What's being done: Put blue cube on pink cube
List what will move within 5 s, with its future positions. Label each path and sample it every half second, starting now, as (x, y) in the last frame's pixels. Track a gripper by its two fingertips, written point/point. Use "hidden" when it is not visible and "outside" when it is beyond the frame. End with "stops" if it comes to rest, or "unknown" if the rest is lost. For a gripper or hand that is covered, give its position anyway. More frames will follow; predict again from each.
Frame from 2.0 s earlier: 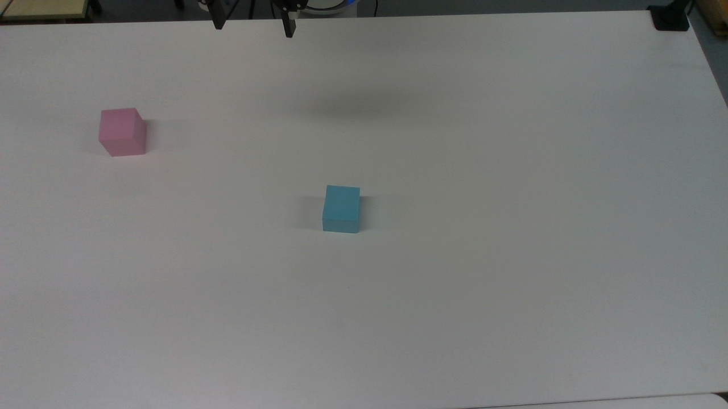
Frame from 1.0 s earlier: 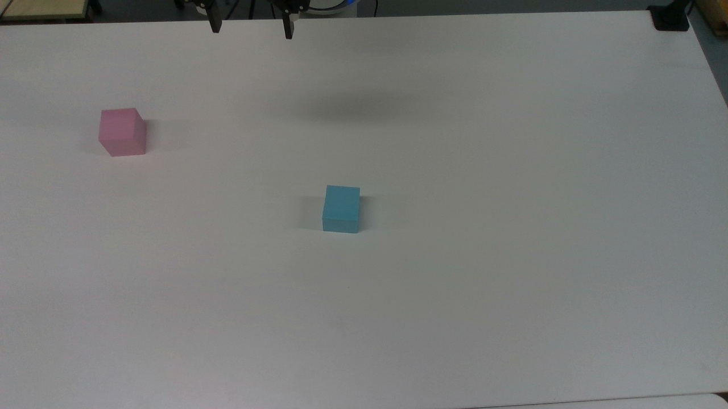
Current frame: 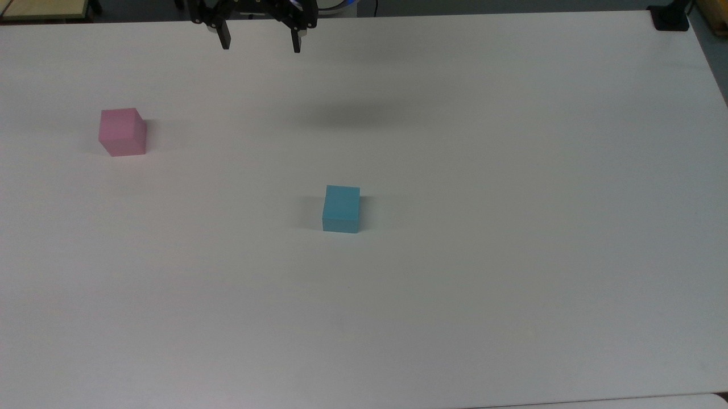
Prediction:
black robot gripper: (226, 48)/(297, 51) (226, 50)/(298, 53) (225, 48)/(297, 50) (226, 50)/(298, 52) (240, 64)/(310, 65) (270, 110)/(338, 109) (304, 152)/(367, 153) (321, 185)/(379, 191) (323, 197)/(379, 205) (318, 201)/(373, 210) (325, 207)/(361, 212)

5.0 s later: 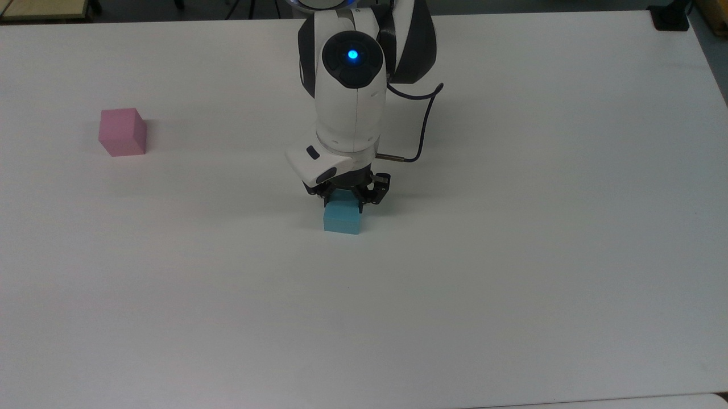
blue cube: (342, 210) (301, 166) (209, 98) (124, 40) (89, 63) (82, 89) (97, 104) (104, 112) stops
black robot gripper: (325, 207)/(361, 212) (284, 158)/(321, 168) (186, 85)/(229, 99) (97, 27)/(141, 36) (64, 51)/(106, 60) (58, 77)/(98, 86) (73, 95)/(112, 101) (80, 105)/(124, 106) (71, 102)/(126, 99) outside outside

